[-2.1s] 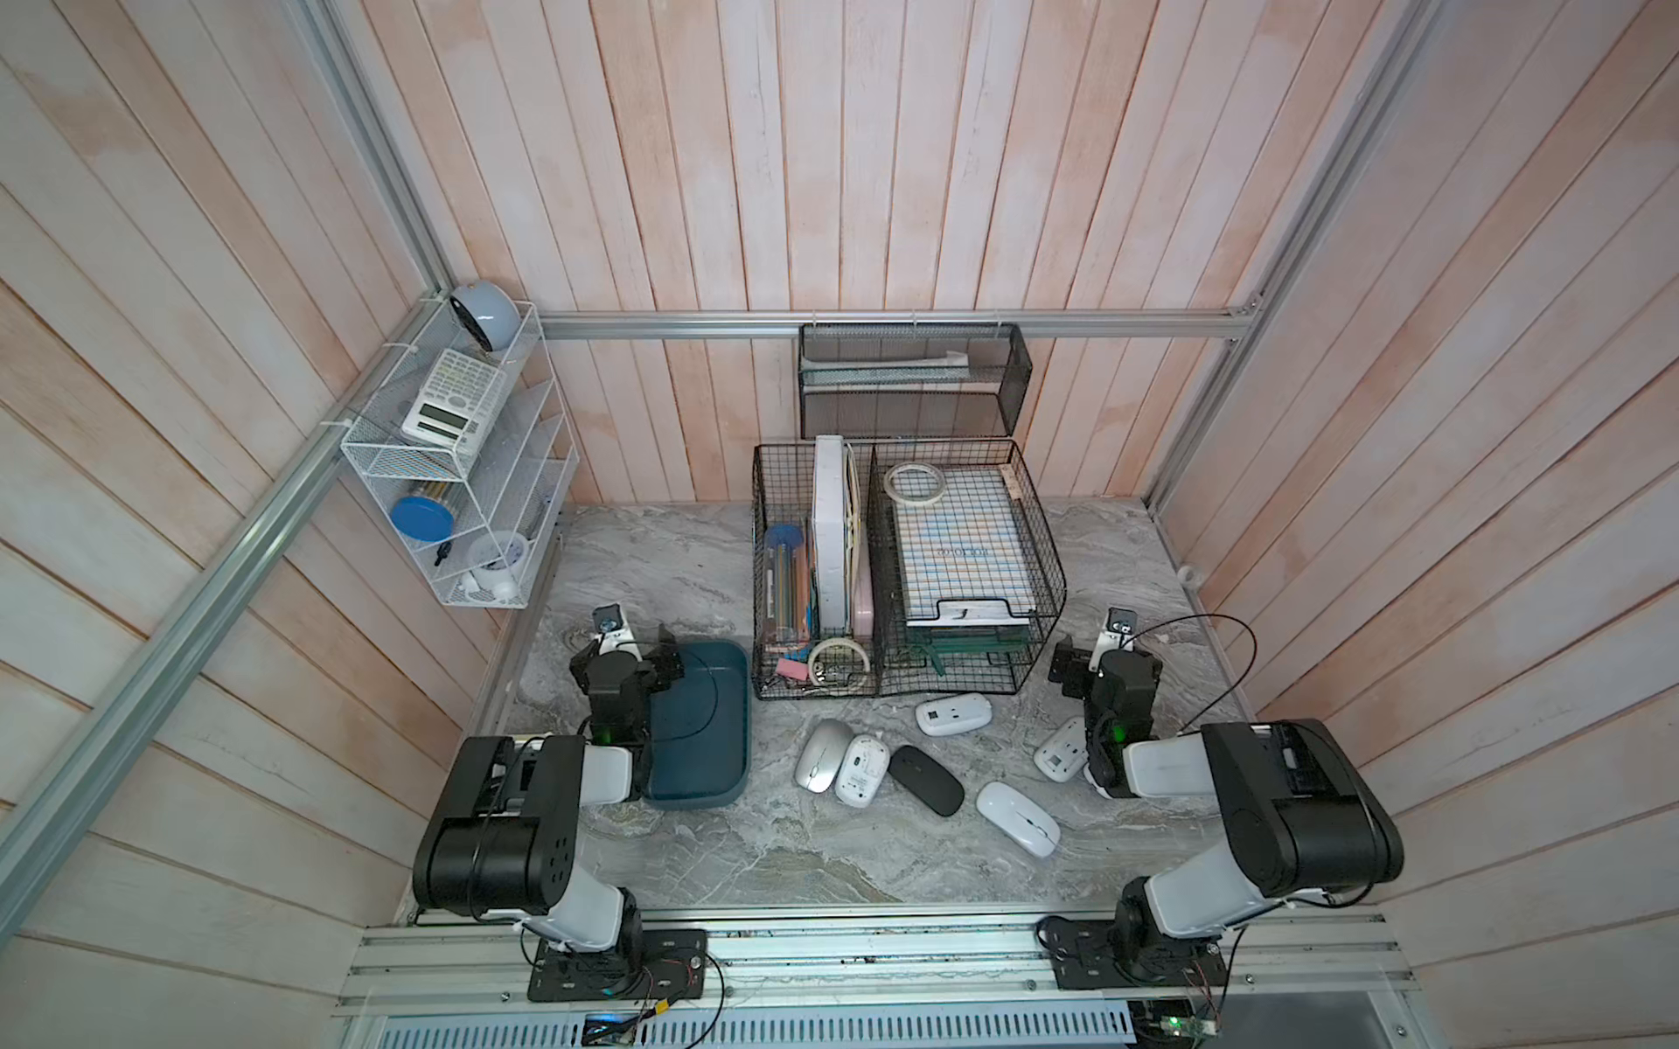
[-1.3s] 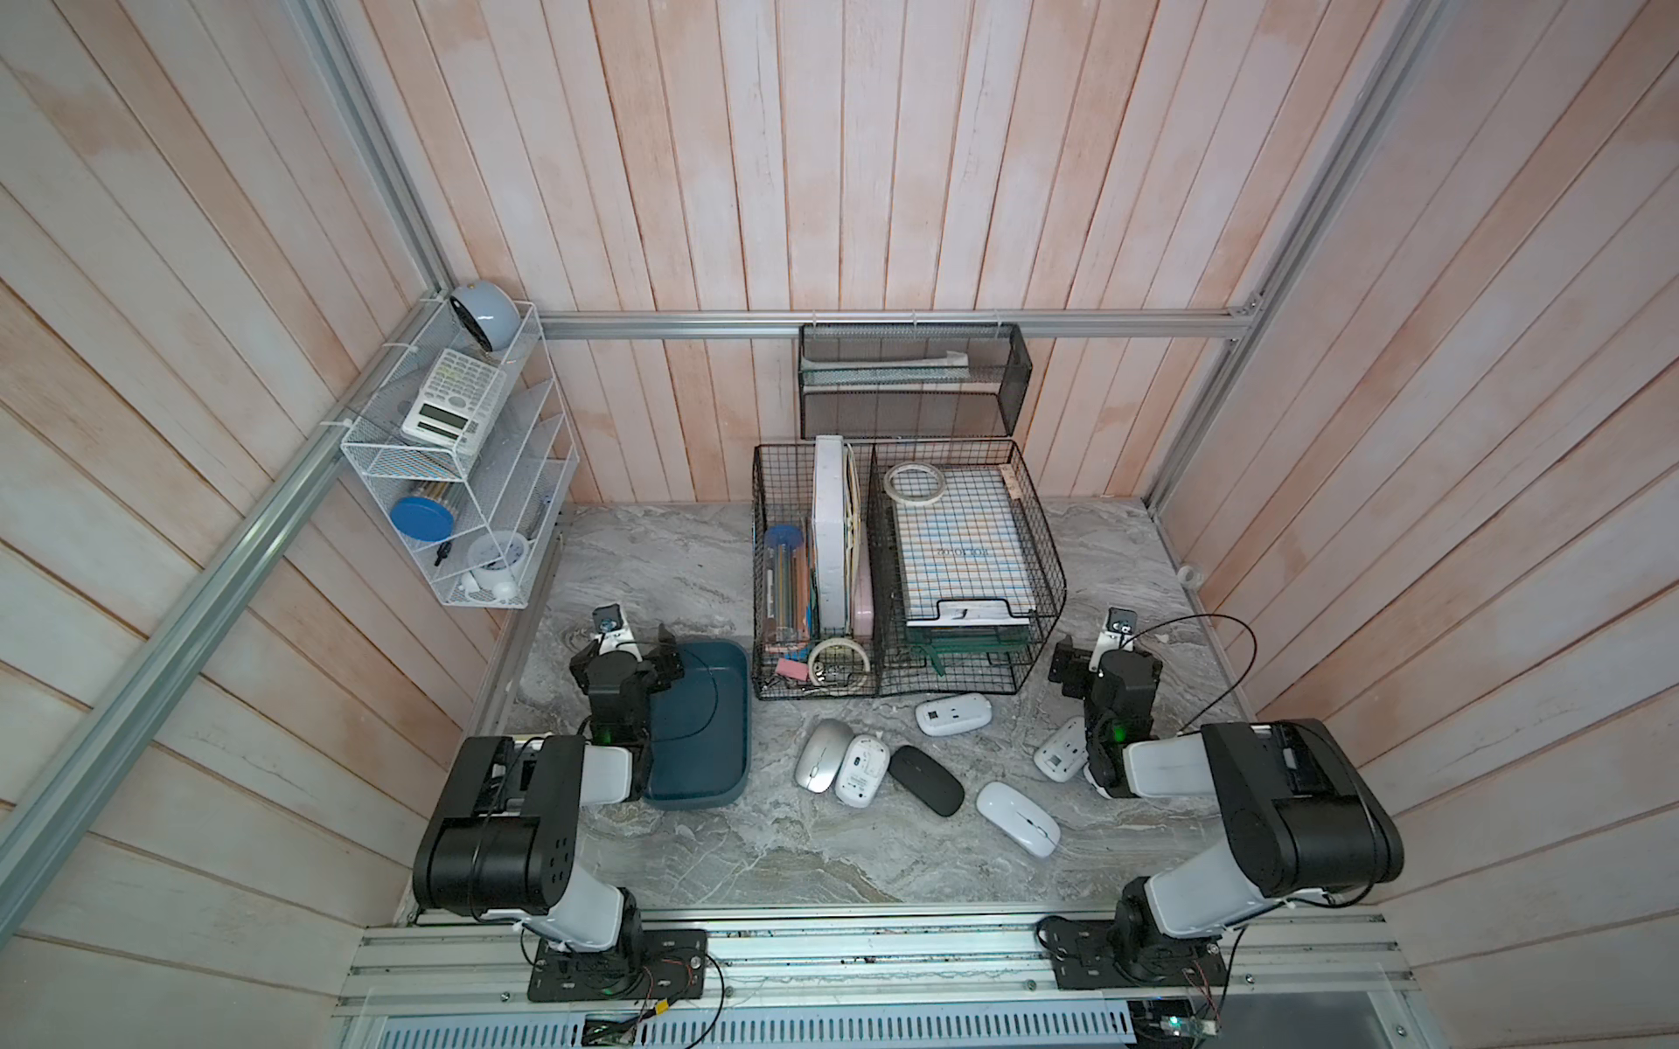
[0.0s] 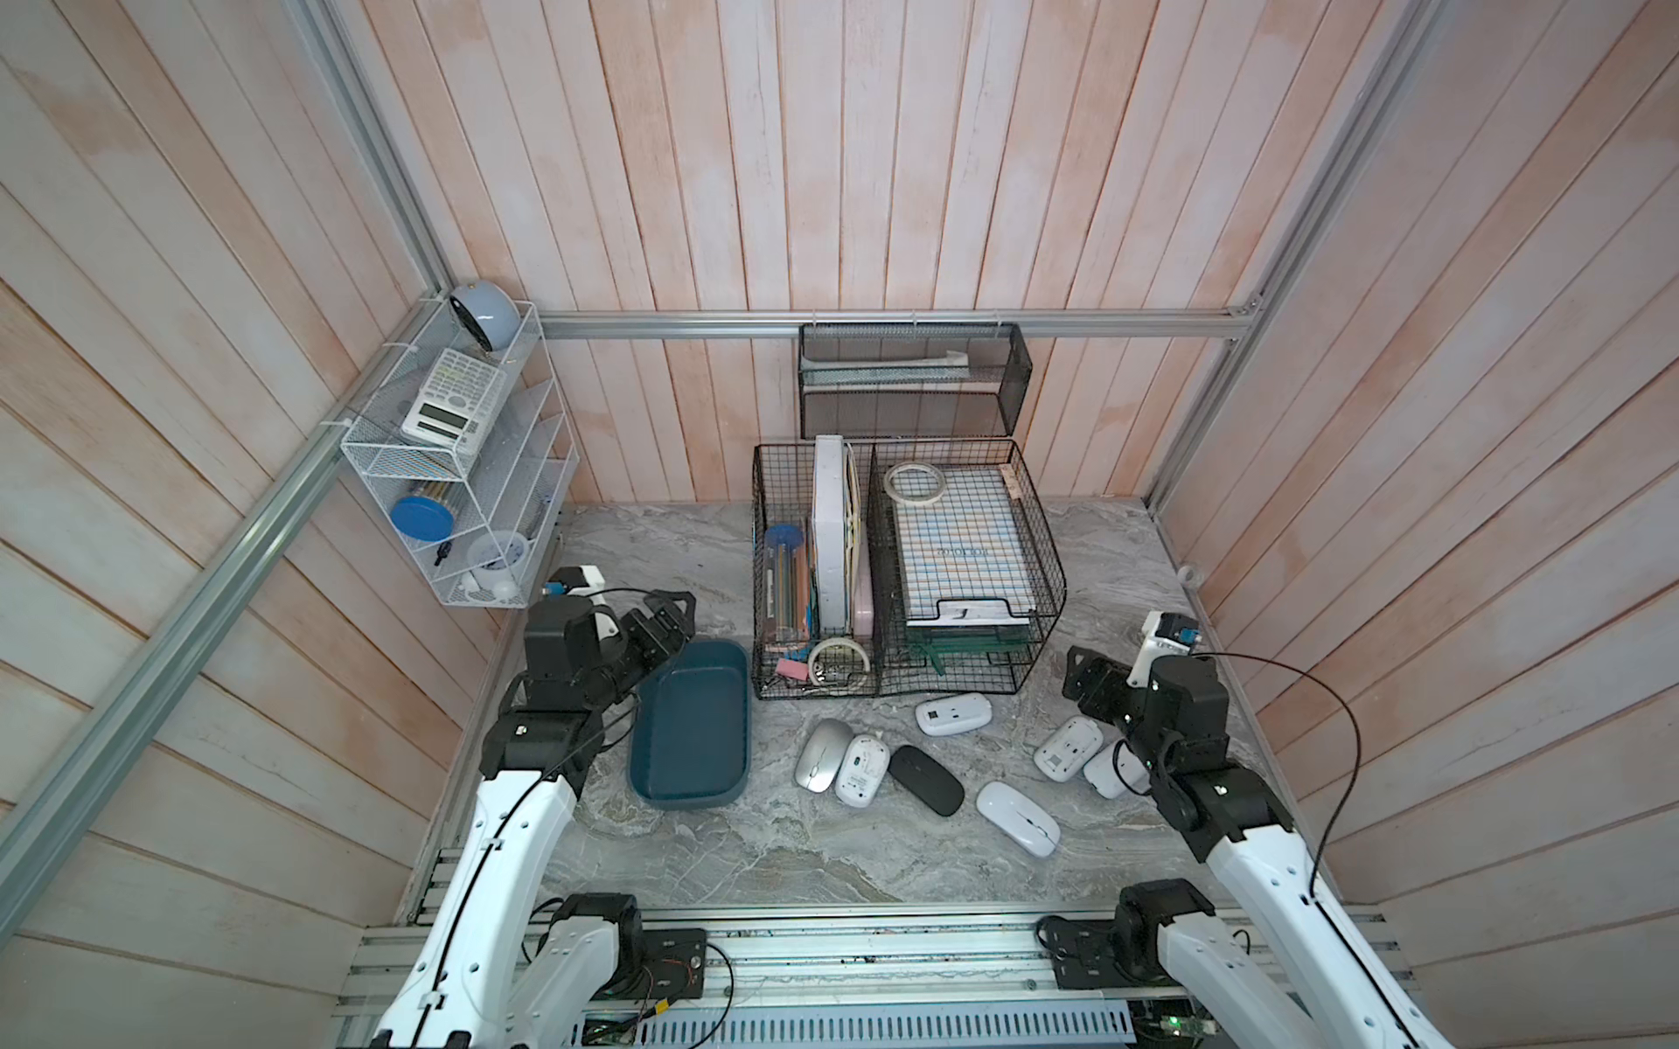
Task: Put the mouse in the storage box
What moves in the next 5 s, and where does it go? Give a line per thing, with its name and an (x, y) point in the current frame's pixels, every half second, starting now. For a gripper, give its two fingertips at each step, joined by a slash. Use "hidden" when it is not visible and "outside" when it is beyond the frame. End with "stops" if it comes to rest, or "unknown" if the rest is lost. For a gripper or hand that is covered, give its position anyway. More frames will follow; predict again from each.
flat white mouse: (1018, 818) (1018, 818) (1016, 826) (1012, 834) (1010, 837) (1010, 837) (969, 764) (910, 758) (904, 759) (898, 760) (759, 688)
robot's left gripper: (646, 636)/(690, 598) (651, 699)/(702, 665) (645, 711)/(698, 677) (646, 712)/(701, 677) (641, 732)/(700, 693) (649, 735)/(709, 697) (720, 706)/(764, 675) (847, 741)/(890, 734) (889, 767)/(918, 765) (886, 756)/(900, 754) (694, 686)/(706, 674)
robot's right gripper: (1074, 652)/(1122, 672) (1007, 771)/(1049, 790) (993, 785)/(1038, 806) (981, 824)/(1034, 827) (980, 834)/(1032, 828) (981, 834)/(1022, 833) (944, 769)/(979, 752) (895, 785)/(914, 744) (891, 792)/(907, 749) (884, 801)/(910, 736) (901, 779)/(939, 720)

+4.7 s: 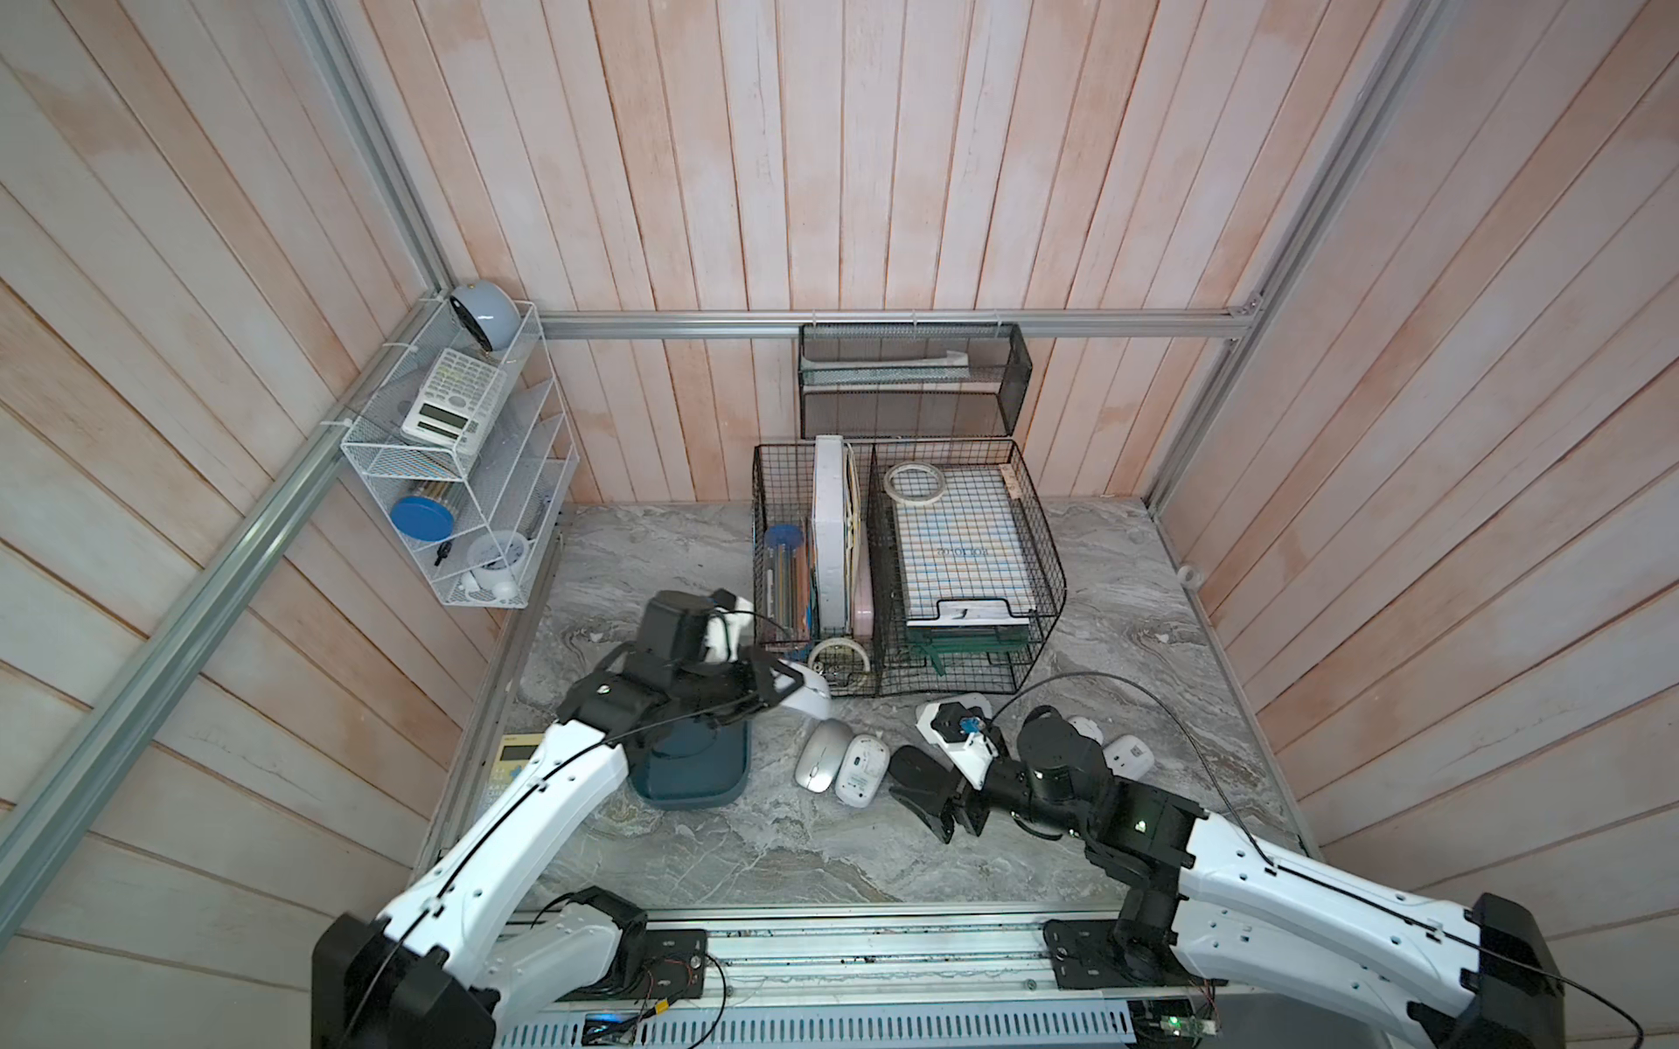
flat white mouse: (800, 690) (732, 686) (705, 679) (704, 675) (702, 681) (703, 684) (703, 684) (703, 684) (703, 684) (703, 684) hidden
robot's left gripper: (792, 691)/(805, 684) (689, 689)/(701, 678) (703, 678)/(714, 667) (689, 683)/(712, 663) (665, 681)/(696, 656) (660, 665)/(690, 639) (693, 675)/(719, 651) (680, 691)/(716, 660) (675, 694)/(711, 663) (689, 694)/(722, 665) (781, 721)/(812, 705)
robot's right gripper: (892, 792)/(924, 729) (903, 774)/(943, 717) (906, 770)/(949, 719) (906, 770)/(951, 720) (906, 771)/(950, 721) (921, 748)/(973, 716) (925, 771)/(975, 751) (906, 791)/(950, 764) (900, 793)/(936, 766) (919, 777)/(951, 755) (929, 778)/(956, 747)

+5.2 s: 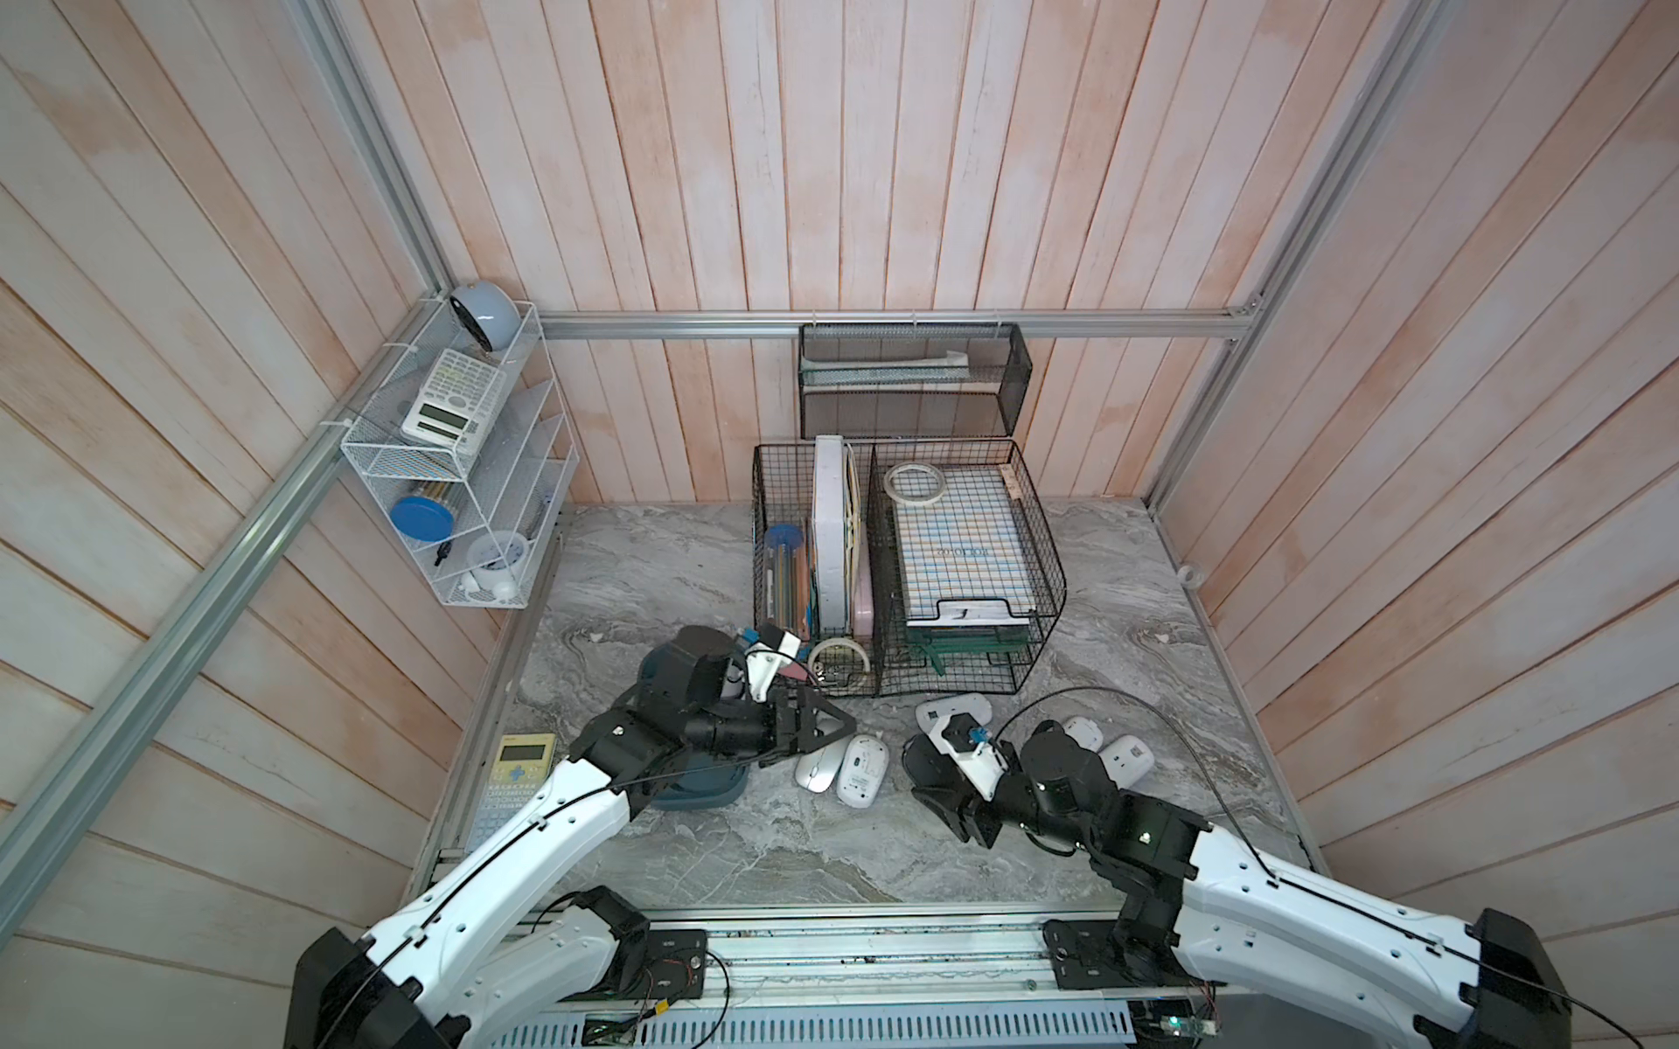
black mouse: (931, 771) (912, 791) (910, 792) (763, 704) (721, 699) (706, 699) (708, 708) (706, 723) stops
robot's left gripper: (823, 737)/(855, 726) (884, 779)/(918, 777) (913, 790)/(926, 788) (763, 694)/(775, 687) (701, 708)/(714, 697) (712, 700)/(724, 689) (690, 707)/(720, 679) (656, 705)/(692, 677) (657, 675)/(693, 646) (669, 687)/(704, 659) (672, 691)/(707, 664)
robot's right gripper: (914, 792)/(935, 755) (900, 820)/(915, 777) (900, 820)/(916, 775) (897, 812)/(926, 745) (896, 804)/(929, 741) (897, 796)/(934, 738) (897, 792)/(936, 737) (913, 764)/(964, 724) (1026, 721)/(1091, 738) (1045, 730)/(1110, 756) (1031, 735)/(1086, 757)

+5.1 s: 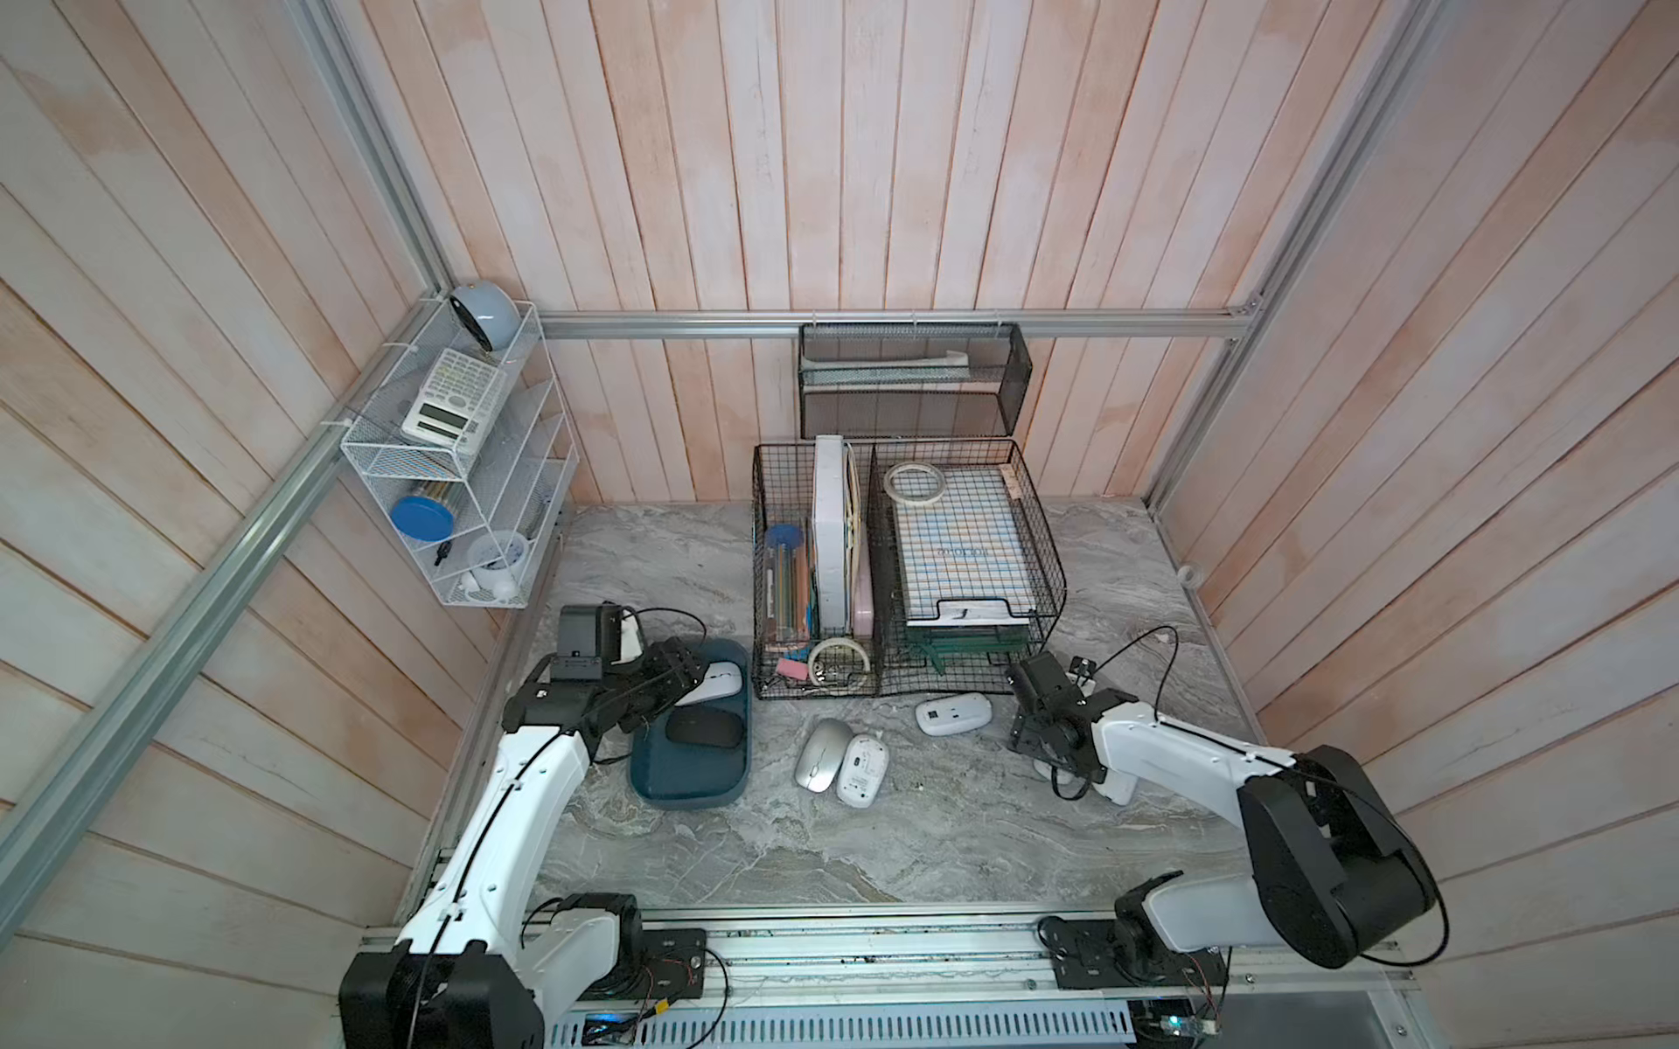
white mouse: (1062, 747) (1056, 749) (1042, 744) (938, 769) (918, 784) (903, 780) (796, 734) (699, 712) (695, 746) (690, 757) (690, 774)
robot's left gripper: (672, 691)/(707, 663) (676, 691)/(709, 663) (704, 679)/(731, 653) (834, 726)/(863, 717) (879, 781)/(913, 782) (900, 782)/(914, 782) (762, 704)/(780, 702) (680, 711)/(699, 713) (684, 734)/(702, 740) (674, 729)/(720, 739) (693, 704)/(750, 698)
robot's right gripper: (1029, 734)/(1082, 755) (1026, 736)/(1067, 754) (1016, 720)/(1055, 731) (916, 794)/(936, 761) (898, 811)/(913, 770) (895, 820)/(914, 766) (894, 807)/(922, 745) (895, 805)/(923, 743) (895, 804)/(924, 742) (897, 792)/(932, 736) (940, 731)/(997, 708)

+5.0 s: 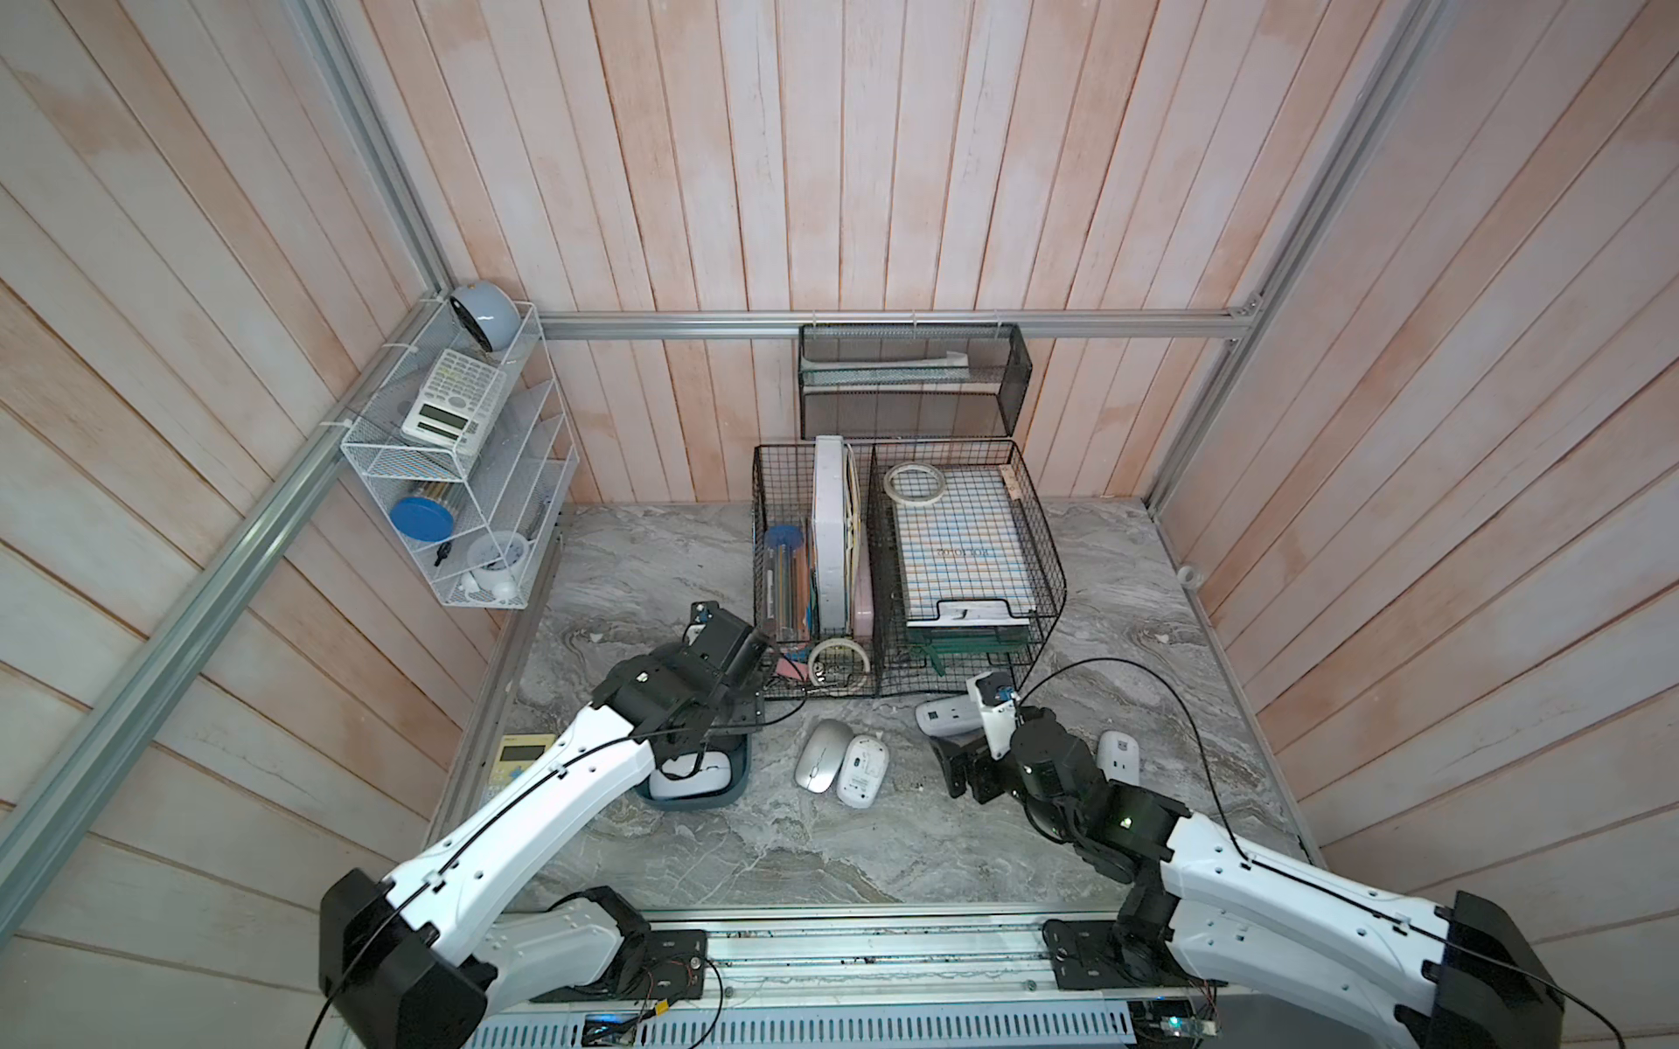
white mouse: (1118, 768) hidden hidden hidden (1118, 768) (1117, 768) (1075, 750) (995, 725) (924, 772) (901, 802) (900, 802)
robot's left gripper: (694, 704)/(750, 700) (700, 722)/(752, 710) (714, 765)/(759, 748) (715, 761)/(758, 743) (720, 724)/(763, 706) (737, 719)/(779, 705) (740, 720)/(781, 707) (763, 722)/(800, 706) (842, 744)/(872, 735) (883, 793)/(905, 790) (864, 782)/(879, 780)
robot's right gripper: (932, 739)/(987, 712) (1045, 717)/(1107, 740) (1027, 722)/(1090, 740) (1031, 721)/(1094, 739) (1106, 710)/(1167, 752) (1080, 754)/(1134, 799) (1075, 754)/(1111, 779) (998, 726)/(1035, 732) (897, 828)/(913, 787) (891, 833)/(903, 788) (889, 831)/(914, 760)

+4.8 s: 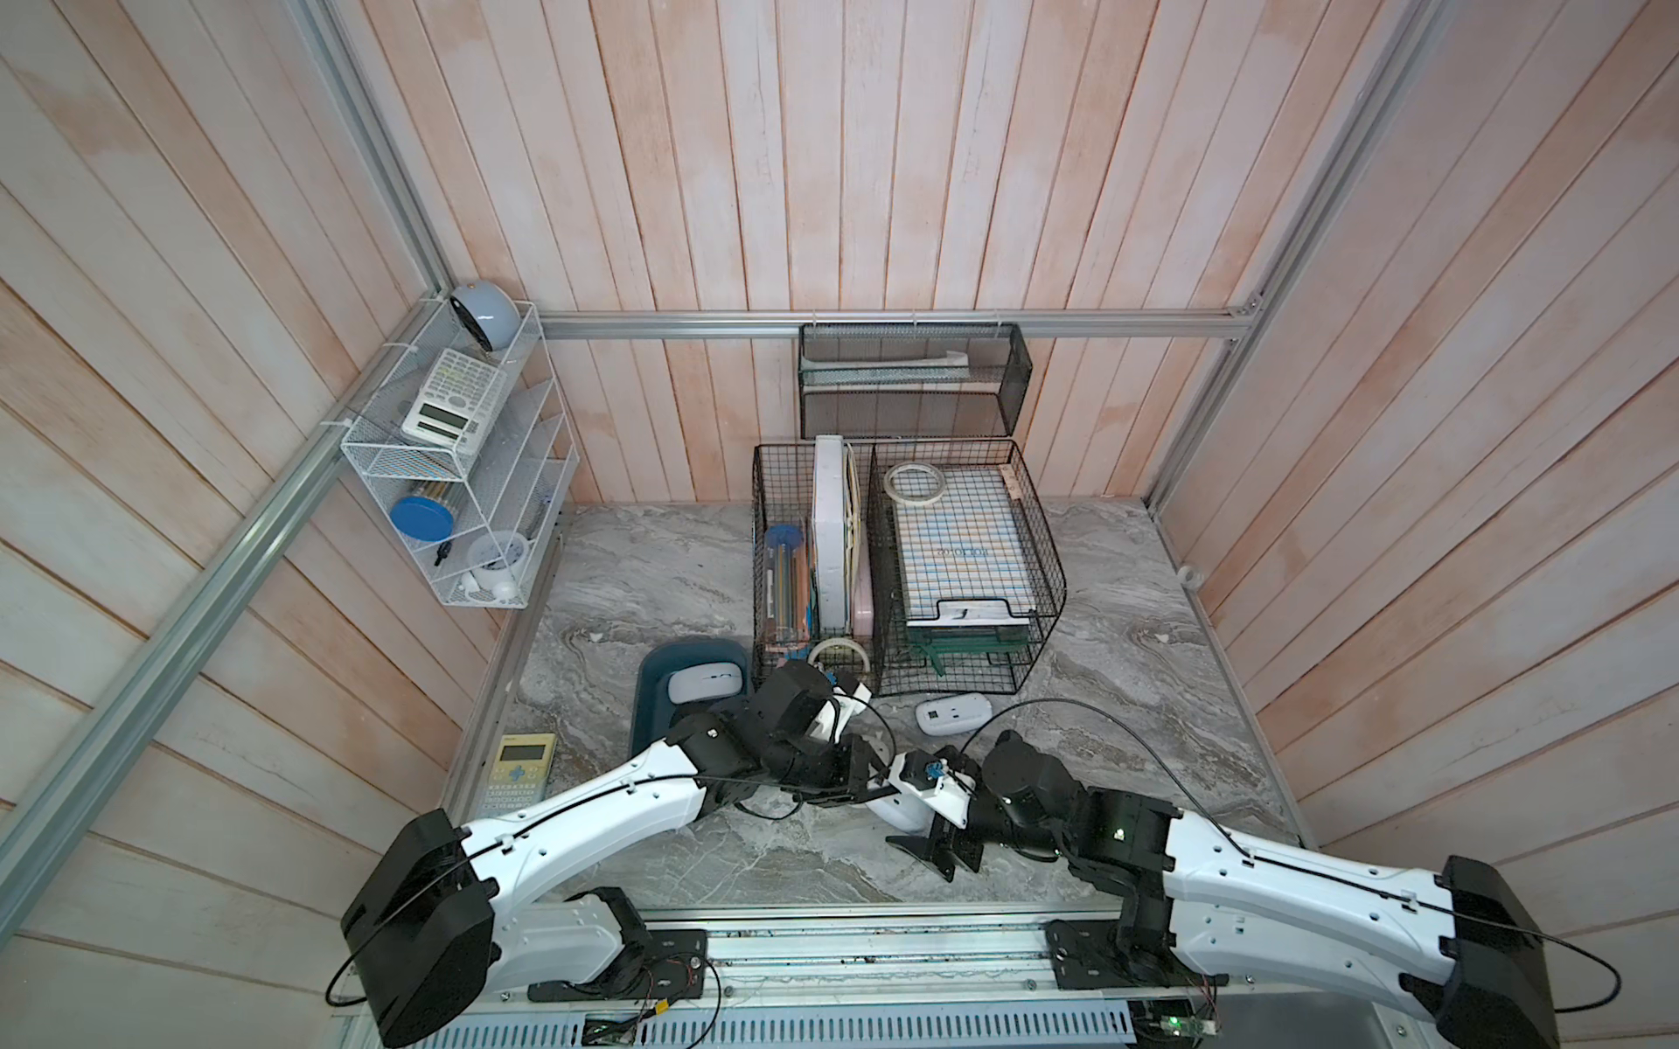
white mouse: (900, 802) hidden (690, 677) (684, 684) (678, 694) hidden hidden hidden hidden hidden hidden
robot's left gripper: (883, 789)/(897, 787) (757, 710)/(775, 707) (666, 663)/(685, 663) (670, 669)/(687, 671) (653, 680)/(697, 684) (645, 657)/(699, 643) (666, 706)/(717, 690) (672, 705)/(722, 690) (674, 707)/(724, 692) (710, 713)/(754, 696) (828, 744)/(860, 732)
robot's right gripper: (888, 840)/(907, 775) (897, 810)/(931, 744) (900, 802)/(937, 738) (900, 801)/(938, 738) (901, 796)/(941, 735) (911, 769)/(963, 725) (849, 750)/(907, 737) (841, 774)/(898, 766) (856, 780)/(902, 772) (868, 777)/(905, 761) (865, 811)/(887, 774)

